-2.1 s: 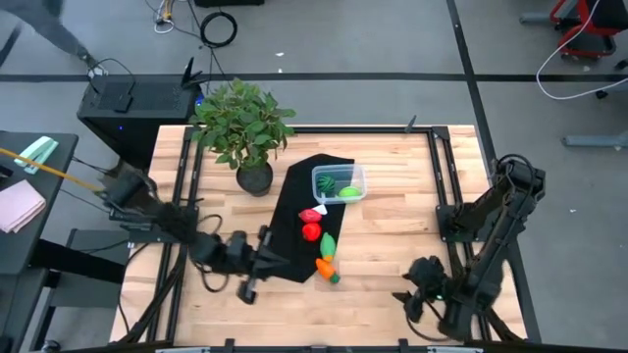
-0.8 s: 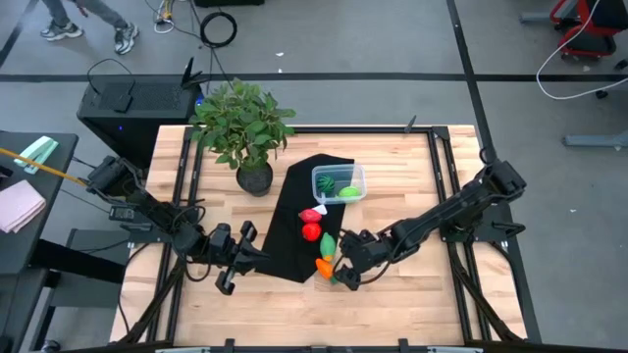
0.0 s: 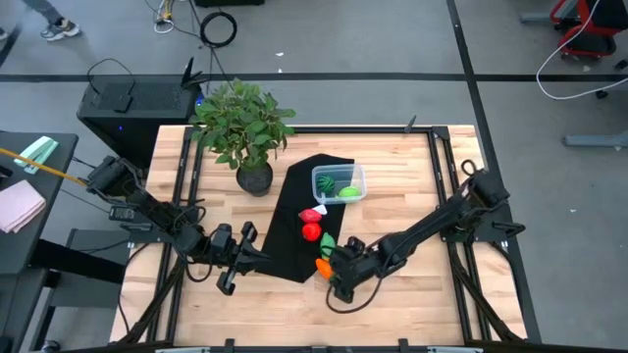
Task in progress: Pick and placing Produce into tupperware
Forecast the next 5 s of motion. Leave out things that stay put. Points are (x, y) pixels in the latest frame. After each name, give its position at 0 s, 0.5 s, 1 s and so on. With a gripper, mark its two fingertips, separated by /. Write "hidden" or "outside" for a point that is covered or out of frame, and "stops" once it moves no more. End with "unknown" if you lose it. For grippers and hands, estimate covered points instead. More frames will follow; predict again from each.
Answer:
orange toy carrot: (327, 271) (326, 270) (325, 271) (325, 271) (325, 271) (324, 271) (331, 257) (340, 197) (344, 180) (344, 177) hidden
robot's right gripper: (329, 282)/(335, 263) (328, 276)/(338, 260) (328, 276)/(337, 262) (327, 277)/(335, 265) (328, 275)/(334, 266) (328, 276)/(334, 267) (334, 268)/(340, 258) (344, 205)/(351, 196) (351, 180)/(354, 170) stops

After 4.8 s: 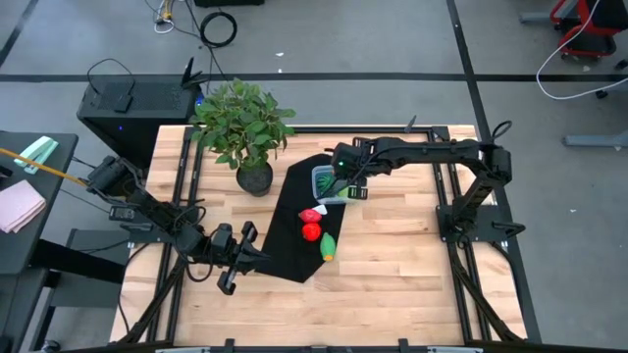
robot's right gripper: (350, 177)/(352, 167) (350, 180)/(352, 168) (351, 186)/(353, 174) (350, 189)/(352, 176) (325, 217)/(328, 204) (339, 256)/(345, 245) (331, 251)/(341, 240) (332, 246)/(345, 240) (326, 248)/(338, 241) (315, 254)/(327, 246) (319, 250)/(331, 242)

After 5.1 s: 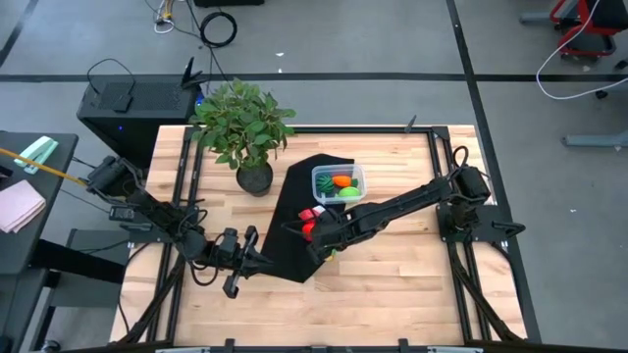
green toy corn with yellow tip: (328, 246) (328, 247) (328, 247) (328, 245) (329, 243) (331, 221) (337, 194) (339, 182) hidden (344, 181) (344, 181)
robot's right gripper: (320, 249)/(332, 242) (324, 248)/(337, 242) (322, 255)/(334, 248) (322, 253)/(333, 247) (323, 249)/(333, 244) (330, 234)/(338, 229) (337, 187)/(345, 181) (349, 192)/(353, 182) (350, 189)/(355, 176) (340, 227)/(342, 222) (358, 279)/(358, 279)

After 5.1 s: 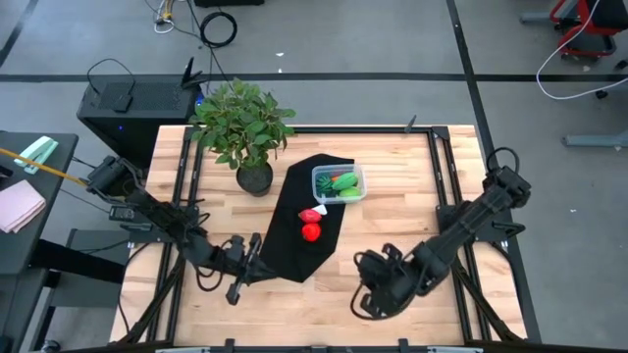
robot's left gripper: (278, 275)/(278, 276) (289, 285)/(289, 286) (302, 268)/(302, 269) (299, 256)/(299, 256) (306, 264)/(306, 264) (310, 253)/(310, 253) (310, 250)/(311, 253) (310, 247)/(311, 249) (308, 255)/(313, 268) (304, 231)/(311, 246) (309, 226)/(316, 244)
robot's right gripper: (361, 282)/(362, 281) (385, 293)/(385, 293) (392, 296)/(393, 295) (390, 294)/(391, 294) (390, 294)/(390, 294) (388, 293)/(388, 292) stops

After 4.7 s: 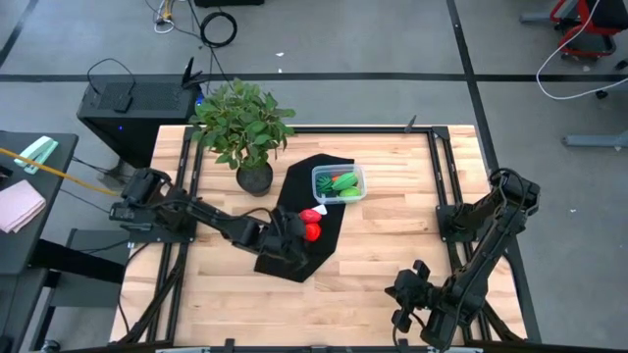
red toy tomato: (311, 231) (311, 231) (311, 231) (311, 231) (312, 231) (312, 230) (313, 230) (325, 230) (336, 230) hidden hidden
robot's left gripper: (304, 225)/(312, 240) (309, 225)/(316, 245) (306, 222)/(315, 242) (305, 226)/(314, 245) (310, 223)/(320, 241) (311, 221)/(322, 238) (313, 224)/(321, 238) (319, 225)/(327, 238) (334, 223)/(341, 238) (348, 208)/(354, 226) (332, 178)/(339, 195)

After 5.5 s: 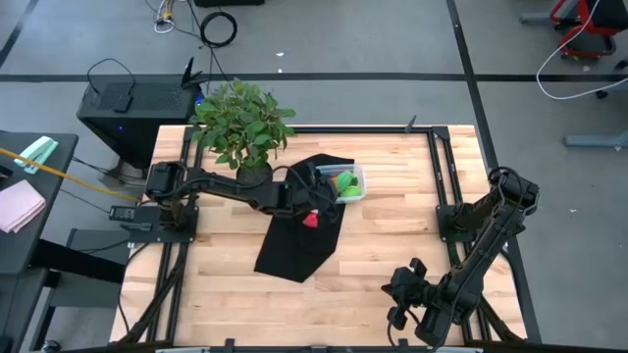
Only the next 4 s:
pink and white toy radish: (313, 218) hidden (314, 217) hidden hidden hidden hidden hidden (349, 203)
robot's left gripper: (330, 176)/(338, 194) (333, 189)/(341, 210) (317, 210)/(324, 231) (314, 211)/(320, 232) (314, 211)/(320, 231) (315, 215)/(319, 232) (315, 217)/(319, 229) (322, 218)/(327, 231) (350, 204)/(355, 218)

